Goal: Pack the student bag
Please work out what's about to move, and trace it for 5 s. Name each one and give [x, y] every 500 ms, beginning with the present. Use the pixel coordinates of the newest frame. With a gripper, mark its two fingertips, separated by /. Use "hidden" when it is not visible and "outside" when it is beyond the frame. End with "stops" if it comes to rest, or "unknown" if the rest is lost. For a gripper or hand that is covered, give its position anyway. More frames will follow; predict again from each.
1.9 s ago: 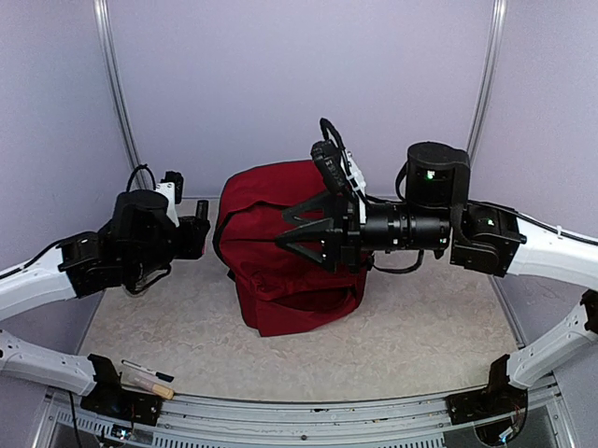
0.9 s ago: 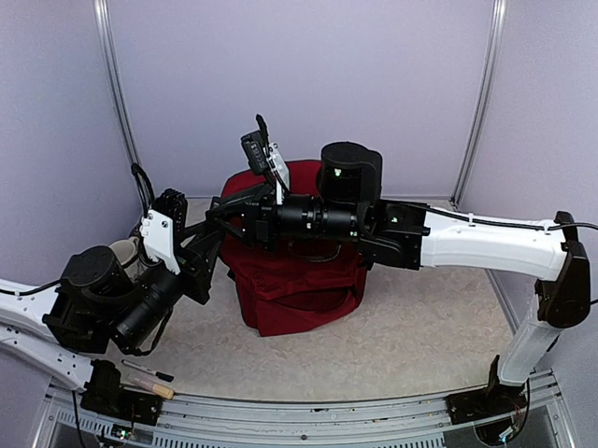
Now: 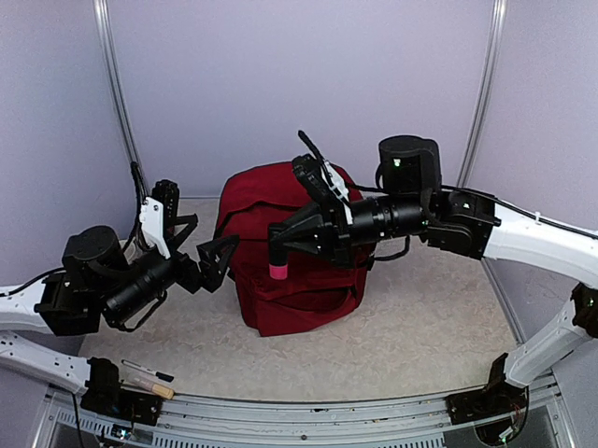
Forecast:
white marker with blue cap: [148, 371] [148, 371] [148, 371] [148, 371] [148, 371] [152, 365] [161, 356] [173, 348] [184, 343] [193, 335] [204, 312]
pale highlighter with orange cap: [152, 386] [152, 386] [152, 386] [152, 386] [152, 386] [147, 388] [138, 392] stops
robot's left gripper: [198, 219]/[238, 237] [188, 241]/[224, 241] [178, 252]/[213, 248] [141, 285]/[178, 269] [126, 359]/[157, 336] [126, 377]/[153, 351] [143, 363]/[166, 341] [168, 343]/[193, 327] [179, 335]/[181, 334] [188, 330]/[190, 329] [204, 293]/[206, 292]
robot's right gripper: [272, 241]/[272, 238] [297, 287]/[297, 285] [313, 305]/[311, 287] [297, 282]/[298, 259] [302, 285]/[304, 261] [300, 289]/[301, 264] [299, 290]/[300, 265] [299, 292]/[299, 266] [298, 294]/[298, 268] [297, 294]/[297, 268] [274, 284]/[275, 256]

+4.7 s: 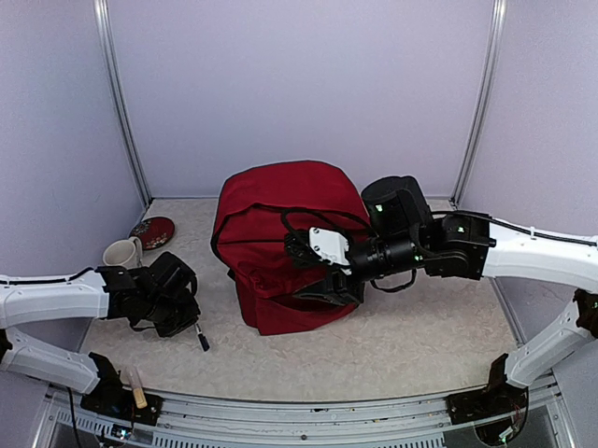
white marker with blue cap: [198, 331] [209, 295] [222, 263] [237, 265] [263, 257] [291, 274] [305, 299] [313, 307] hidden hidden hidden
pale highlighter with orange cap: [136, 387] [136, 387] [136, 387] [136, 387] [136, 387] [136, 387] [136, 387] [136, 387] [136, 387] [147, 382] [171, 372]
robot's left gripper: [193, 319]/[195, 318] [199, 262]/[201, 261] [221, 252]/[223, 253] [233, 253]/[235, 253] [222, 251]/[246, 259] [174, 272]/[211, 257] [161, 319]/[201, 305] [137, 356]/[171, 335] [123, 368]/[153, 347] [128, 376]/[152, 350] [148, 369]/[163, 353]
robot's right gripper: [292, 296]/[292, 267] [257, 261]/[260, 232] [217, 247]/[223, 218] [222, 238]/[221, 228] [227, 242]/[227, 241] [286, 265]/[285, 263] [295, 295]/[295, 291] [292, 302]/[292, 280] [294, 306]/[294, 282] [292, 311]/[290, 286] [292, 312]/[290, 286]

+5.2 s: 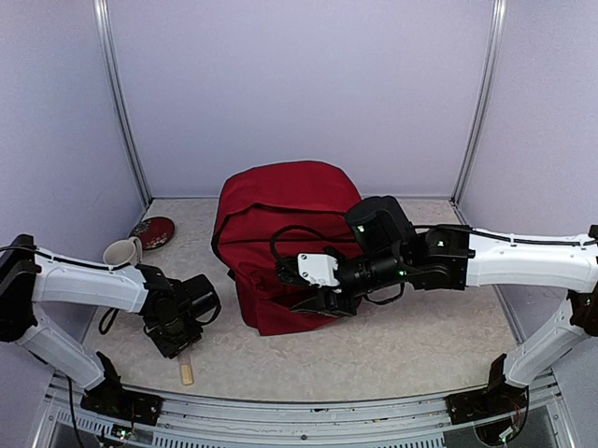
pale highlighter with orange cap: [185, 367] [199, 361] [204, 360] [209, 351] [217, 320] [217, 299] [217, 292] [217, 292] [259, 263] [300, 269] hidden
robot's left gripper: [176, 352]/[190, 343] [201, 343]/[223, 340] [202, 348]/[218, 348] [204, 351]/[213, 351] [221, 301]/[231, 303] [216, 292]/[228, 296] [212, 288]/[225, 292] [212, 289]/[225, 293] [203, 268]/[248, 276] [208, 223]/[245, 226] [207, 223]/[245, 232]
robot's right gripper: [290, 311]/[288, 285] [290, 313]/[288, 287] [290, 316]/[288, 289] [288, 313]/[287, 285] [269, 270]/[275, 238] [228, 276]/[234, 253] [215, 291]/[217, 277] [213, 282]/[214, 279] [267, 228]/[268, 225] [296, 258]/[296, 254] [316, 307]/[318, 286]

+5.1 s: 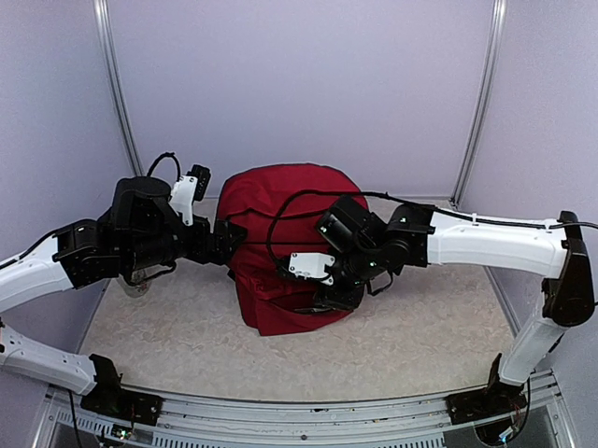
red backpack: [293, 245] [293, 245] [293, 245] [286, 244] [281, 241] [279, 243] [278, 244] [278, 244] [283, 242] stops
white marker with blue cap: [314, 310] [314, 310] [314, 310] [277, 306] [255, 294] hidden hidden hidden hidden hidden hidden
robot's left gripper: [208, 224]/[245, 232] [203, 227]/[242, 235] [202, 245]/[240, 252] [193, 226]/[224, 225] [177, 194]/[216, 190] [248, 300]/[272, 311] [269, 317]/[293, 326] [281, 304]/[287, 306] [259, 302]/[260, 303] [240, 288]/[241, 288] [242, 318]/[242, 318]
robot's right gripper: [314, 308]/[316, 284] [343, 248]/[353, 209] [362, 246]/[381, 225] [341, 255]/[341, 255] [318, 254]/[318, 254] [312, 258]/[312, 258] [311, 258]/[311, 258] [310, 259]/[310, 259] [322, 257]/[322, 257] [333, 255]/[333, 255] [343, 251]/[347, 245]

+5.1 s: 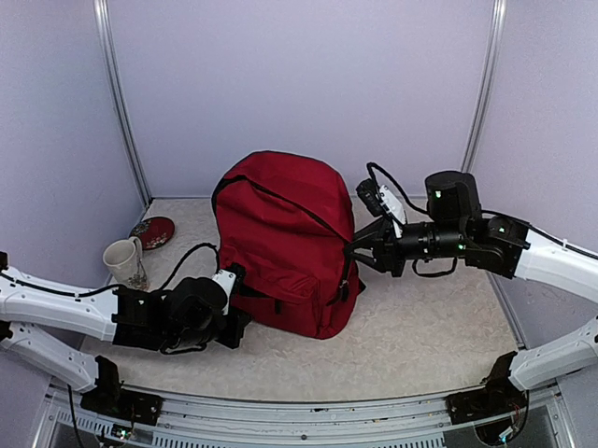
robot's left gripper: [249, 317]/[249, 317] [274, 304]/[293, 313] [273, 299]/[275, 300] [270, 303]/[271, 303] [269, 301]/[270, 301] [269, 302]/[270, 303] [226, 277]/[227, 277] [218, 279]/[219, 279] [211, 286]/[227, 289] [193, 259]/[228, 266] [163, 232]/[198, 230]
robot's right gripper: [344, 250]/[349, 242] [339, 264]/[343, 249] [329, 281]/[331, 262] [298, 327]/[297, 298] [290, 313]/[288, 286] [290, 300]/[289, 295] [309, 294]/[309, 294] [316, 297]/[316, 297] [306, 297]/[309, 259] [391, 176]/[420, 162] [421, 215]/[445, 219]

